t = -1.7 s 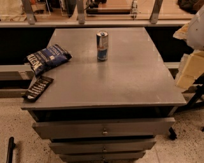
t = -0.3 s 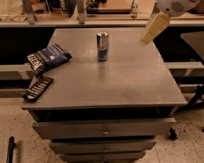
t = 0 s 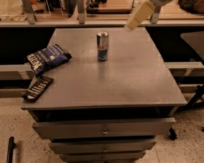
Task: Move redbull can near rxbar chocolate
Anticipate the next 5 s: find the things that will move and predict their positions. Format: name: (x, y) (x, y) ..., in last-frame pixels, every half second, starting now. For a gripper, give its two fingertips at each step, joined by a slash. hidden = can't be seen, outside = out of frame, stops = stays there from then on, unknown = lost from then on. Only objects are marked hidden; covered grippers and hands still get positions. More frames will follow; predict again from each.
robot gripper: (127, 29)/(134, 0) (112, 24)/(123, 0) (107, 24)/(120, 2) (105, 27)/(120, 6) (104, 30)/(120, 9) (102, 37)/(116, 14) (100, 44)/(111, 18) (99, 50)/(108, 23) (97, 49)/(105, 29) (95, 47)/(100, 35) (94, 42)/(97, 34)

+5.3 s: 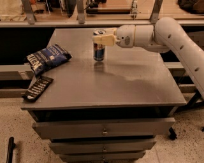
Red Bull can: (99, 45) (86, 41) (78, 42) (71, 44) (64, 47) (60, 49) (57, 51) (57, 61) (57, 64) (57, 68) (57, 69)
robot gripper: (93, 39)/(96, 32) (80, 35)/(83, 27) (71, 36)/(74, 27) (63, 39)/(67, 30) (56, 42)/(60, 32) (51, 45)/(56, 34) (47, 47)/(52, 36) (47, 58)/(52, 46) (47, 62)/(52, 50) (47, 66)/(52, 54) (48, 73)/(53, 55)

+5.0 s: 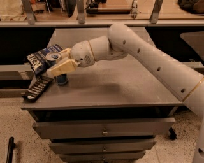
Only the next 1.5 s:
robot gripper: (48, 73)/(53, 55) (55, 78)/(57, 50) (67, 76)/(69, 45) (75, 75)/(78, 44)

